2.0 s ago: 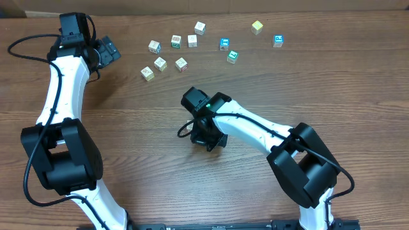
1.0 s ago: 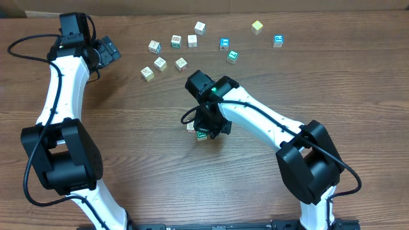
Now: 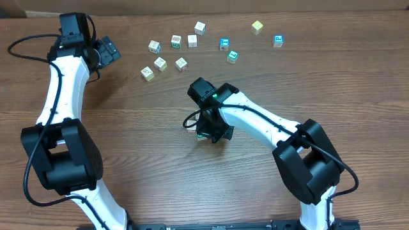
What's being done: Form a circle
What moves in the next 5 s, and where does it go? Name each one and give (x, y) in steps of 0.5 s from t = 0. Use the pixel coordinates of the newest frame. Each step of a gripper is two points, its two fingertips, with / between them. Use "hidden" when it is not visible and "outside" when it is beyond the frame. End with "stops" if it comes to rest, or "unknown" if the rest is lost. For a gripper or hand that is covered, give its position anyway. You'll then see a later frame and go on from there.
robot's right gripper: (212, 137)/(212, 137) (210, 139)/(210, 139) (211, 143)/(211, 143) (201, 150)/(201, 150) (199, 150)/(199, 150) (200, 146)/(200, 146) (200, 145)/(200, 146) (202, 144)/(202, 144) (202, 144)/(202, 144) (206, 110)/(206, 110) (212, 89)/(212, 89)

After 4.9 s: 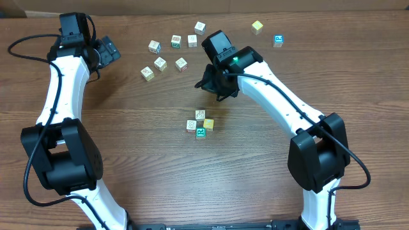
robot's right gripper: (213, 89)/(213, 89) (214, 98)/(214, 98) (216, 101)/(216, 101) (208, 90)/(208, 90) (201, 93)/(201, 93) (204, 97)/(204, 97) (204, 105)/(204, 105) (204, 107)/(204, 107) (204, 109)/(204, 109) (205, 108)/(205, 108) (222, 100)/(222, 100)

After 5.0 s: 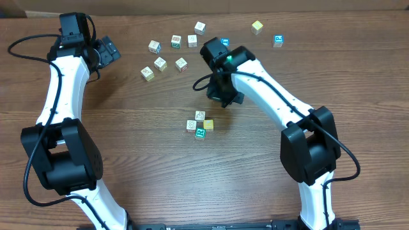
robot's right gripper: (222, 100)/(222, 100) (219, 136)/(219, 136) (205, 147)/(205, 147) (207, 149)/(207, 149) (205, 148)/(205, 148) (206, 146)/(206, 146) (207, 144)/(207, 144) (211, 145)/(211, 145) (241, 108)/(255, 110) (254, 89)/(281, 98) (248, 74)/(275, 84)

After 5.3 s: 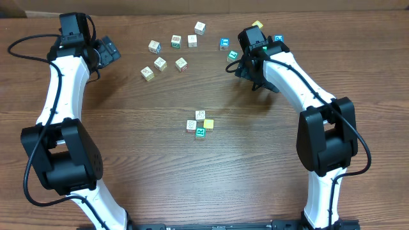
robot's right gripper: (248, 73)/(274, 83) (248, 73)/(274, 83) (255, 60)/(284, 71) (254, 68)/(286, 68) (271, 108)/(300, 110) (273, 123)/(301, 125) (272, 131)/(300, 132) (273, 136)/(300, 136) (274, 142)/(302, 141) (278, 134)/(307, 132) (279, 133)/(311, 125)

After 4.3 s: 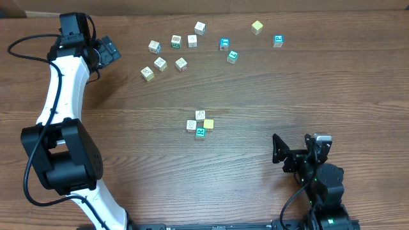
robot's left gripper: (86, 69)/(111, 52) (86, 69)/(111, 52) (86, 69)/(111, 52) (86, 69)/(111, 52) (86, 69)/(111, 52) (73, 62)/(101, 45) (71, 63)/(103, 51) (104, 92)/(132, 88) (109, 116)/(138, 114) (110, 132)/(141, 131) (111, 139)/(142, 139)
robot's right gripper: (276, 137)/(305, 136) (278, 134)/(310, 127) stops

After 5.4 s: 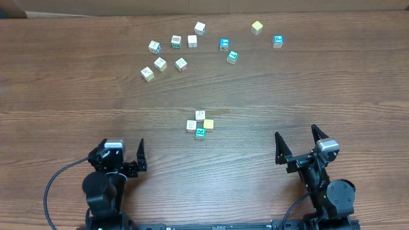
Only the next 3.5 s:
robot's left gripper: (108, 142)/(140, 142) (100, 135)/(136, 135) stops

